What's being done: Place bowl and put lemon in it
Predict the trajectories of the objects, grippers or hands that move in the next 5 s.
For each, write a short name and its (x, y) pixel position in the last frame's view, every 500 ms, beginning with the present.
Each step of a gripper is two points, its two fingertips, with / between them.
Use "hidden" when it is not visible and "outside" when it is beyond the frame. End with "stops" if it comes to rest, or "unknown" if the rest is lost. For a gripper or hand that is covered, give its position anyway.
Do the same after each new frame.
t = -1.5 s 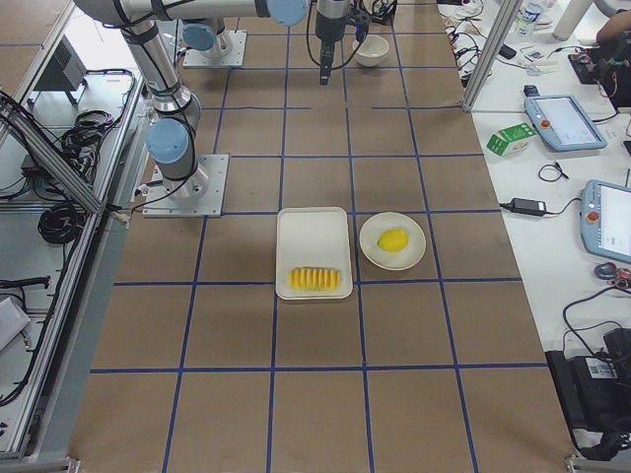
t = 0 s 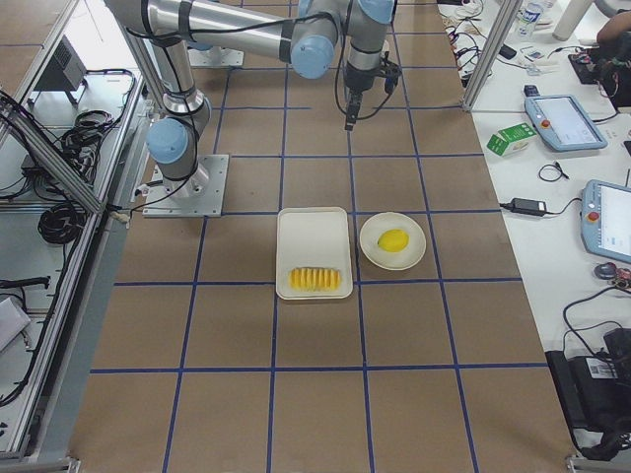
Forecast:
cream bowl: (371, 50) (371, 50) (371, 50) (371, 50) (371, 50) (371, 50) (368, 57) (362, 69) (357, 81) hidden (349, 96)
yellow lemon: (393, 240) (393, 240) (393, 240) (393, 240) (393, 240) (393, 240) (392, 229) (389, 208) (386, 185) (379, 143) (370, 114)
left gripper (near arm): (349, 130)/(348, 120) (376, 175)/(373, 163) (390, 208)/(385, 196) (396, 235)/(390, 223) (397, 240)/(390, 228) (397, 245)/(390, 233) (396, 236)/(389, 224) (392, 214)/(387, 203) (389, 191)/(384, 180) (380, 149)/(378, 138) (371, 119)/(370, 109)
right gripper (far arm): outside outside outside (371, 33)/(371, 28) (370, 39)/(370, 33) (370, 45)/(370, 40) (367, 53)/(367, 49) (361, 65)/(361, 61) (355, 77)/(355, 73) (348, 89)/(348, 85) (349, 79)/(349, 74)

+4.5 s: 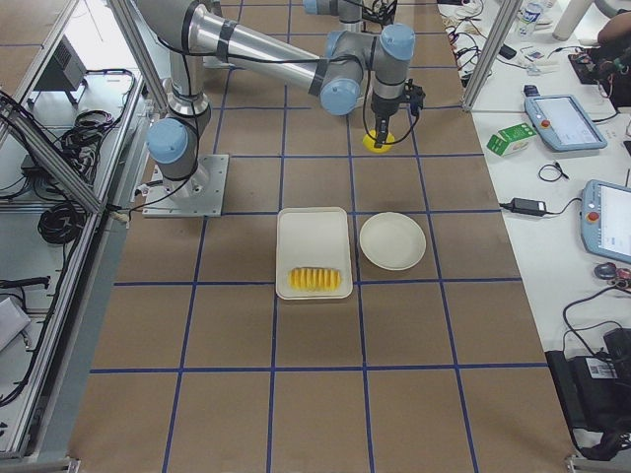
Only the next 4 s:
yellow lemon: (379, 141) (370, 113) (363, 96) (356, 87) (352, 87) (349, 91) (347, 94) stops
left gripper (near arm): (380, 147)/(378, 136) (370, 118)/(370, 108) (362, 101)/(363, 91) (355, 92)/(356, 82) (351, 92)/(352, 82) (348, 96)/(349, 87) (347, 95)/(349, 85) (350, 88)/(351, 79) (352, 81)/(353, 72)

